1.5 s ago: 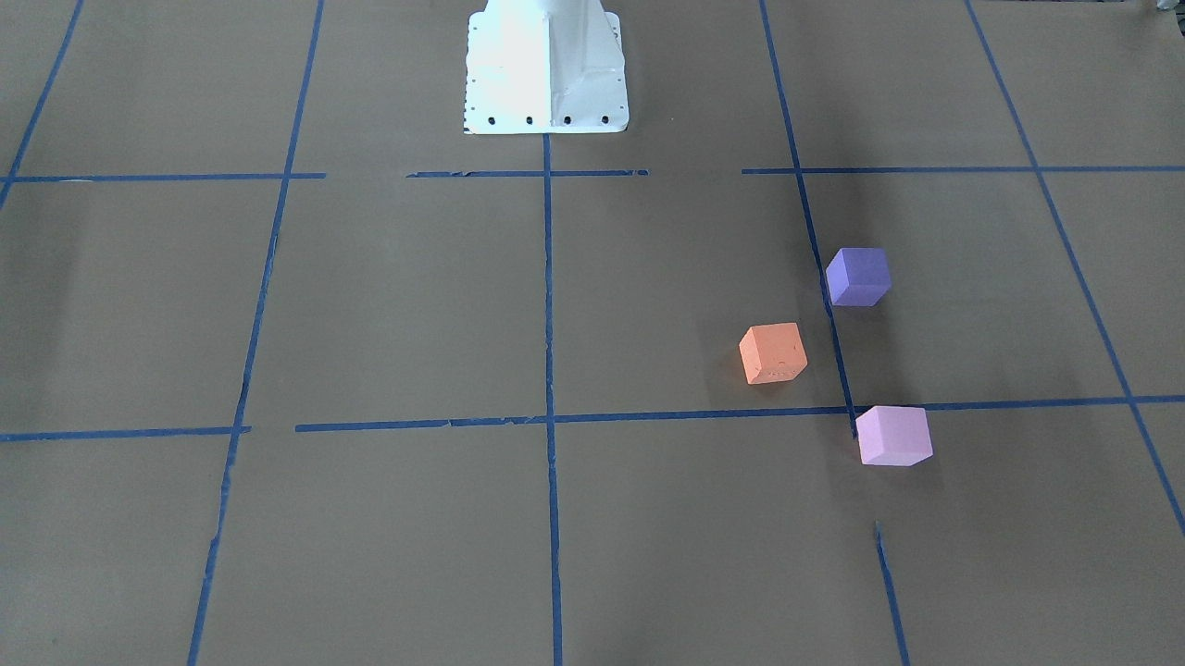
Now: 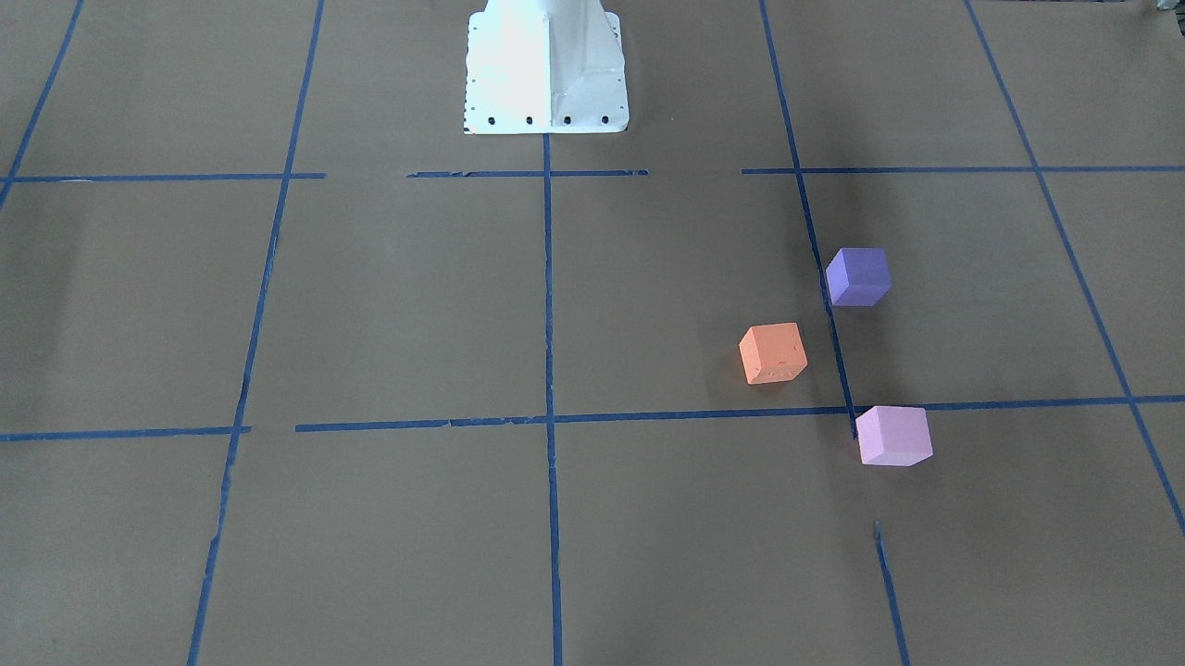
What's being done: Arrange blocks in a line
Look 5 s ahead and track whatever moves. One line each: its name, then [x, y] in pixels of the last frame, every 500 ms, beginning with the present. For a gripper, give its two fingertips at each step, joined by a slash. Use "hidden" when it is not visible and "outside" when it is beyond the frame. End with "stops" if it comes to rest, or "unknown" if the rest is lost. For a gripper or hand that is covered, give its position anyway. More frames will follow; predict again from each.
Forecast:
robot's left gripper: outside outside/[1180, 237] [1103, 288]/[1026, 281] [908, 309]/[837, 298] [837, 319]/[769, 312] [828, 337]/[762, 340] [820, 348]/[756, 353] [806, 352]/[743, 358] [801, 352]/[739, 360] [795, 356]/[736, 362] [792, 359]/[737, 365]

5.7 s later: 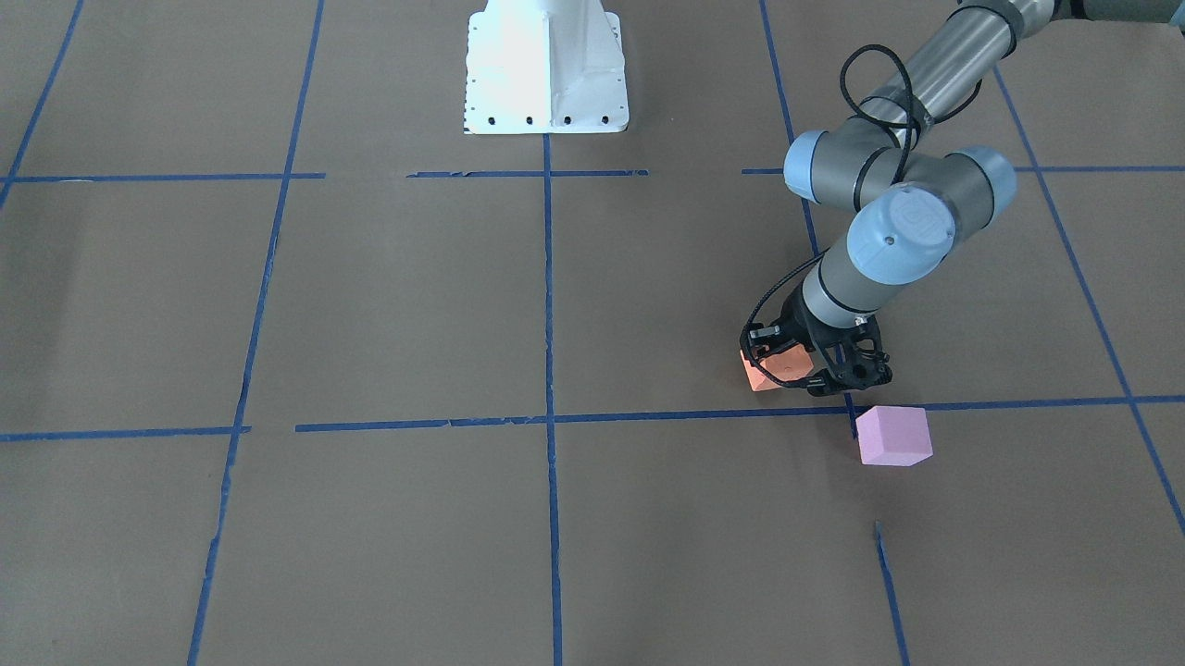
orange cube: [776, 359] [857, 347] [904, 343] [896, 350] [891, 353] [887, 355] stops
robot's left gripper: [800, 362]/[760, 367] [896, 347]/[851, 350] [941, 342]/[896, 344] [924, 356]/[881, 357] [909, 363]/[867, 363] [906, 366]/[866, 366] [899, 363]/[859, 362] [900, 366]/[859, 365] [909, 365]/[853, 363] [916, 362]/[852, 360] [940, 348]/[872, 346]

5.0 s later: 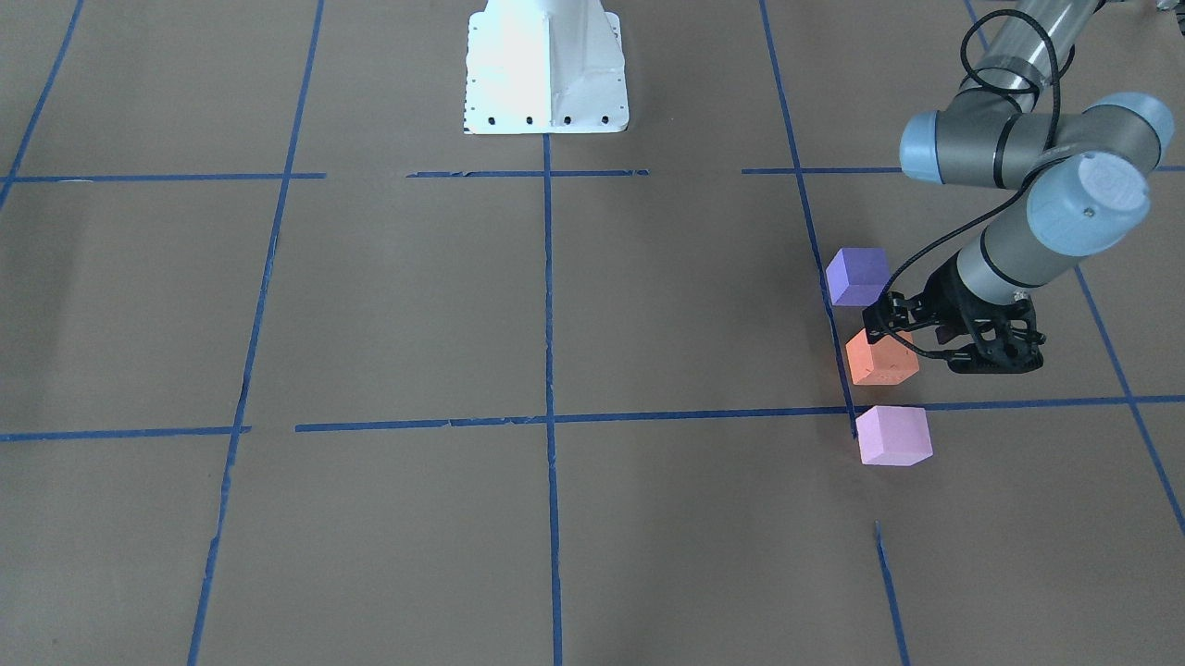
robot's left gripper: [939, 348]/[872, 347] [1009, 325]/[935, 327] outside/[1126, 290] outside outside outside outside outside stops

